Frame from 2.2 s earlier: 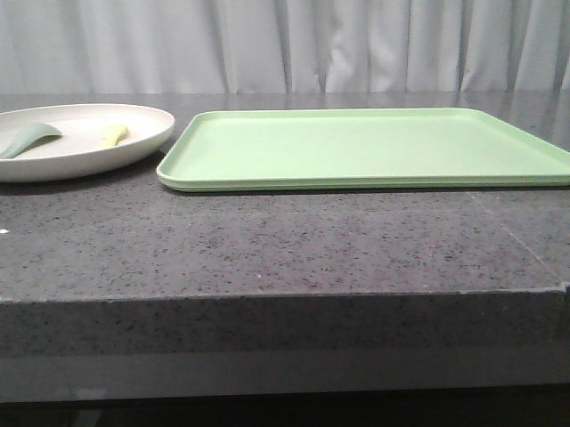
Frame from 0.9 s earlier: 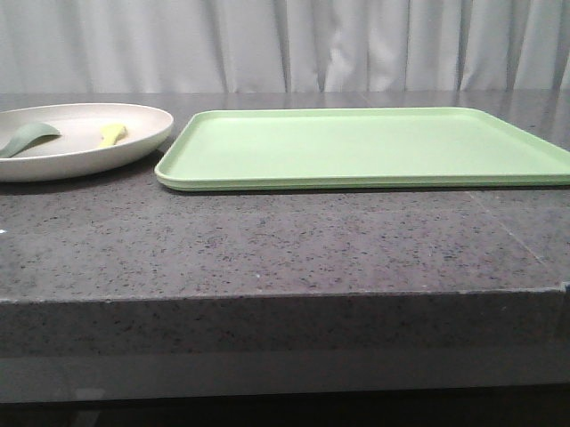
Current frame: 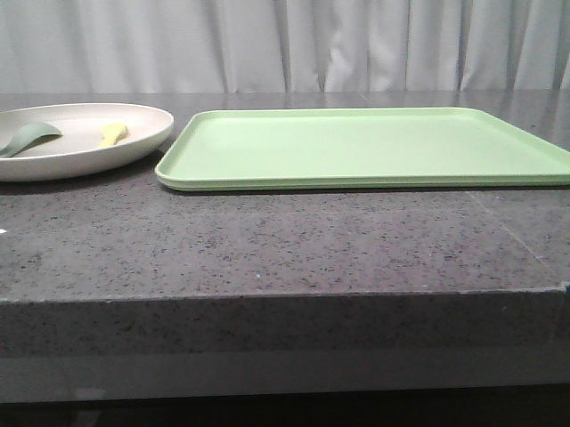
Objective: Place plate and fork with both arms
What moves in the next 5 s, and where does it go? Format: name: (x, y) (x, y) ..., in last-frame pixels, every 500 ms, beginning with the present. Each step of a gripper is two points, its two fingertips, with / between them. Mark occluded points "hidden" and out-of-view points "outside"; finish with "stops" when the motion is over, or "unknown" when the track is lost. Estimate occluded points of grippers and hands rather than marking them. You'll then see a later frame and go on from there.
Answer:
pale pink round plate: (73, 143) (73, 143) (74, 143) (76, 143) (75, 138) (86, 102) (148, 84) (248, 76) (326, 90) (338, 111) (349, 131)
yellow plastic fork: (112, 137) (112, 137) (113, 136) (115, 137) (106, 141) (129, 102) (198, 81) (295, 74) (365, 88) (375, 113) (385, 133)
grey-green plastic spoon: (28, 140) (28, 140) (30, 139) (33, 139) (30, 129) (46, 95) (117, 80) (213, 75) (284, 90) (295, 109) (305, 128)
robot's left gripper: outside outside outside outside outside outside (26, 72)/(28, 71) (136, 66)/(138, 65) (227, 88)/(228, 87) (227, 97)/(228, 96) (239, 122)/(241, 121)

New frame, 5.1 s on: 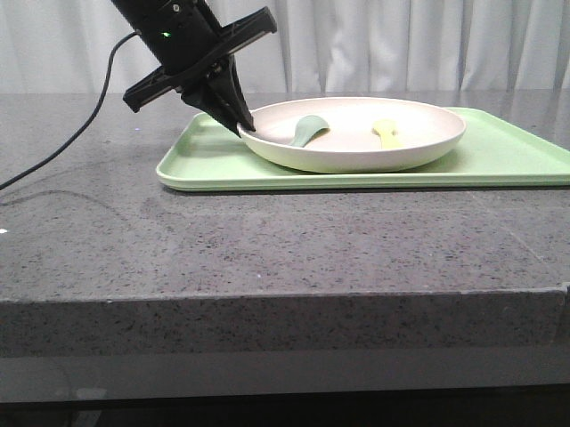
robot's left gripper: (240, 122)/(242, 121) (236, 122)/(250, 115) (229, 99)/(268, 77) (247, 79)/(249, 78) (192, 82)/(192, 82) (108, 45)/(108, 45) outside outside outside stops
robot's right gripper: outside outside outside outside outside outside outside outside outside (418, 15)/(473, 27) (375, 78)/(425, 84)

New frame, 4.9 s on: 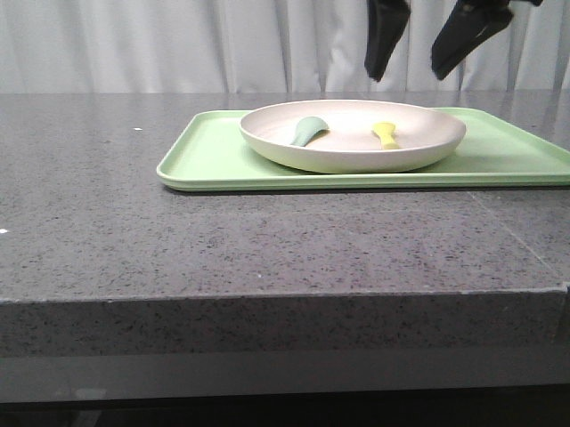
yellow plastic fork: (387, 137) (387, 137) (386, 137) (379, 138) (377, 139) (378, 104) (431, 68) (467, 68) (480, 83) (476, 109) (480, 118)
robot's right gripper: (383, 62)/(433, 67) (367, 130)/(415, 133) (372, 138)/(407, 140) (375, 139)/(398, 140) (377, 139)/(397, 140) (371, 101)/(391, 103) (422, 60)/(442, 63) (470, 59)/(490, 61) (470, 82)/(489, 84) (469, 104)/(488, 105) (472, 112)/(490, 113)

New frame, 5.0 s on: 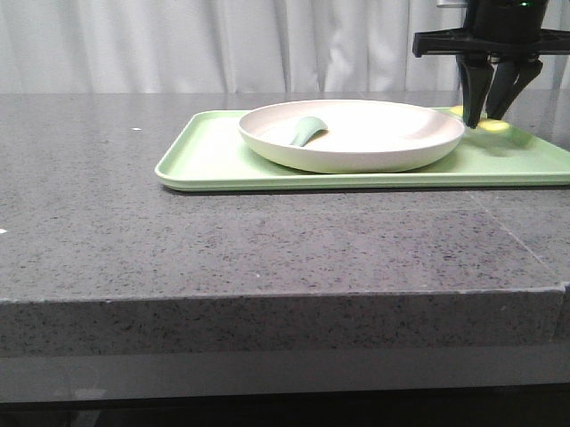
yellow plastic fork: (480, 118) (480, 123) (480, 130) (479, 140) stops
robot's right gripper: (472, 112)/(490, 113) (471, 115)/(490, 116) (471, 125)/(489, 126) (467, 126)/(493, 126) (474, 118)/(509, 118) (506, 66)/(507, 66) outside outside outside outside outside

